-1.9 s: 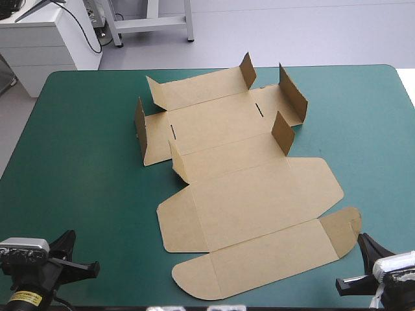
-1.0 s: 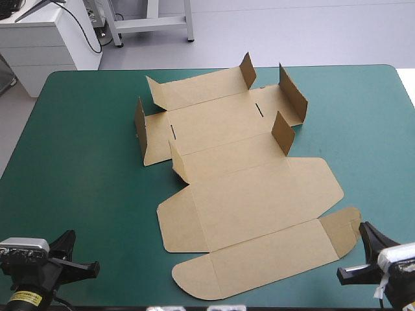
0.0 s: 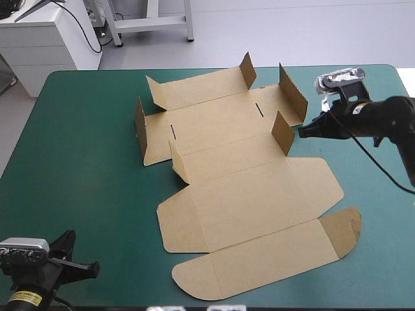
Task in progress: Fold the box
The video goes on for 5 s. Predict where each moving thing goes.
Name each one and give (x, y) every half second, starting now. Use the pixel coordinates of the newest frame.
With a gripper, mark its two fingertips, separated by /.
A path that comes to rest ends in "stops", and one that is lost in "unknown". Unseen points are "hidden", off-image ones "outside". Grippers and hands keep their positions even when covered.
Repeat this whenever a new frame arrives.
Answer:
brown cardboard box: (243, 181) (243, 181) (243, 181) (243, 181) (259, 194) (248, 197) (229, 192) (223, 192) stops
right gripper: (318, 122)/(318, 117) (299, 127)/(304, 123) (282, 132)/(290, 129) (281, 136)/(285, 134) (281, 135)/(284, 132) (264, 134)/(265, 130) (233, 133)/(233, 129) (223, 134)/(223, 130) (222, 134)/(225, 124) (254, 122)/(261, 111) (292, 124)/(301, 115)

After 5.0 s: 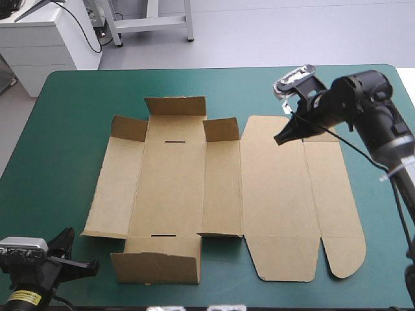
brown cardboard box: (224, 194) (224, 194) (224, 194) (224, 194) (224, 194) (225, 193) (226, 193) (214, 192) (224, 206) (212, 203) (207, 202)
left gripper: (67, 229)/(73, 229) (67, 211)/(72, 212) (75, 184)/(79, 187) (88, 183)/(90, 187) (98, 180)/(95, 185) (112, 179)/(109, 183) (128, 178)/(126, 182) (116, 165)/(116, 170) (155, 132)/(157, 135) (184, 122)/(185, 126) (204, 120)/(204, 124)
right gripper: (293, 124)/(302, 115) (308, 166)/(314, 159) (314, 184)/(319, 179) (316, 191)/(320, 186) (316, 192)/(320, 187) (317, 193)/(321, 187) (317, 194)/(321, 189) (317, 194)/(321, 189) (317, 194)/(321, 188) (320, 192)/(323, 187) (322, 190)/(325, 186)

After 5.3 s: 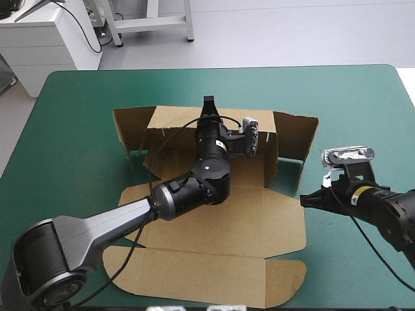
right gripper: (322, 190)/(325, 186) (321, 172)/(323, 167) (318, 130)/(320, 126) (312, 105)/(313, 100) (299, 116)/(300, 111) (291, 128)/(292, 124) (285, 150)/(286, 145) (277, 166)/(277, 162) (265, 173)/(266, 169) (255, 170)/(257, 166) (248, 165)/(252, 161)

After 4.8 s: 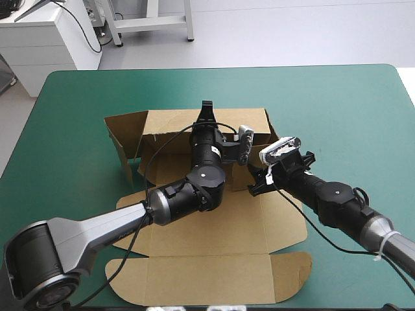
brown cardboard box: (206, 205) (208, 203) (210, 202) (212, 202) (214, 203) (219, 199) (223, 196) stops
left gripper: (206, 125)/(206, 129) (206, 123)/(206, 127) (206, 123)/(206, 126) (205, 123)/(205, 127) (205, 123)/(205, 127) (204, 127)/(204, 136) (203, 131)/(203, 145) (181, 140)/(180, 153) (107, 115)/(106, 119) (58, 102)/(60, 107) (58, 101)/(61, 107)
right gripper: (248, 167)/(251, 164) (248, 160)/(255, 154) (249, 153)/(260, 146) (250, 146)/(265, 141) (251, 140)/(270, 135) (252, 137)/(269, 133) (252, 134)/(268, 130) (252, 133)/(268, 129) (254, 132)/(267, 129) (258, 131)/(264, 129) (257, 131)/(263, 129)

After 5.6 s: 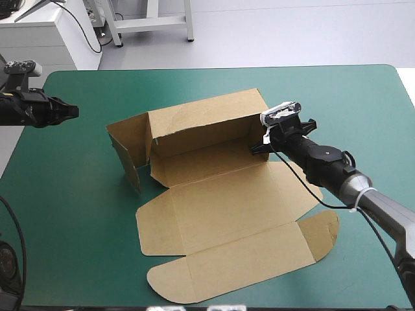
brown cardboard box: (224, 194) (225, 195) (227, 195) (236, 193) (251, 208) (253, 211) (250, 202) (242, 206) (241, 207) (241, 207) (247, 203)
left gripper: (59, 100)/(62, 106) (59, 100)/(62, 106) (59, 100)/(62, 106) (59, 100)/(62, 106) (60, 100)/(62, 106) (65, 100)/(67, 106) (72, 103)/(74, 108) (84, 109)/(85, 114) stops
right gripper: (257, 132)/(261, 130) (264, 131)/(268, 128) (271, 130)/(275, 128) (281, 127)/(285, 125) (299, 137)/(303, 136) (301, 139)/(305, 137) (290, 121)/(294, 120) (275, 112)/(286, 109) (274, 133)/(294, 131) (277, 153)/(300, 152) (289, 150)/(296, 147)

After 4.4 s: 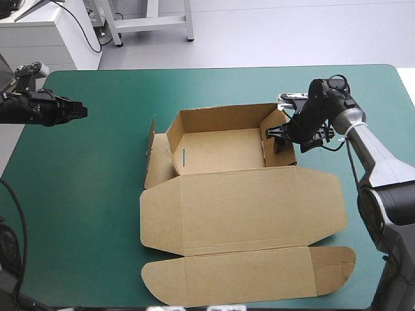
brown cardboard box: (241, 207) (243, 206) (263, 189) (248, 161) (241, 148) (252, 148) (254, 149) (257, 150) (260, 149) (253, 138) (257, 135)
left gripper: (86, 110)/(86, 115) (85, 110)/(86, 115) (84, 116)/(84, 121) (107, 116)/(107, 121) (145, 111)/(145, 116) (166, 95)/(165, 101) (174, 89)/(168, 99) (182, 85)/(175, 97) (196, 97)/(189, 104) (194, 101)/(189, 106) (196, 100)/(192, 106)
right gripper: (276, 152)/(302, 152) (285, 155)/(292, 152) (304, 130)/(309, 128) (307, 110)/(311, 108) (303, 101)/(307, 99) (307, 101)/(311, 98) (308, 101)/(312, 99) (310, 102)/(314, 99) (310, 102)/(315, 100) (303, 93)/(308, 90) (303, 89)/(307, 86)

